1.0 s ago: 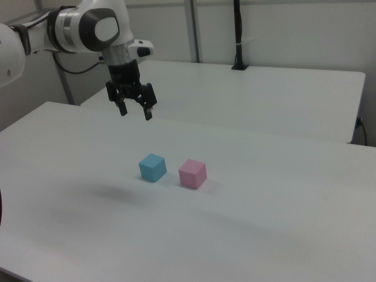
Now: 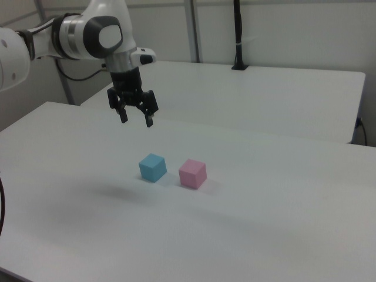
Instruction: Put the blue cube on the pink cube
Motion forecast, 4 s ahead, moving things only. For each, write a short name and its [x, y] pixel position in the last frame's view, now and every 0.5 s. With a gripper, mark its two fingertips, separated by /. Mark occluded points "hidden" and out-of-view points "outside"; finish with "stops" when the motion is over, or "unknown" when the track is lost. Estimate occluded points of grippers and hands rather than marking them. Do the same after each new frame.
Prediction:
blue cube: [153, 167] [153, 167] [153, 167] [153, 168] [153, 168] [159, 167] [174, 163] [188, 159] [189, 159]
gripper: [150, 126]/[126, 122] [157, 149]/[135, 145] [158, 164]/[137, 159] [159, 163]/[140, 159] [161, 164]/[140, 159] [160, 167]/[147, 164] [187, 154]/[173, 152] [194, 160]/[180, 157] [198, 146]/[174, 142]

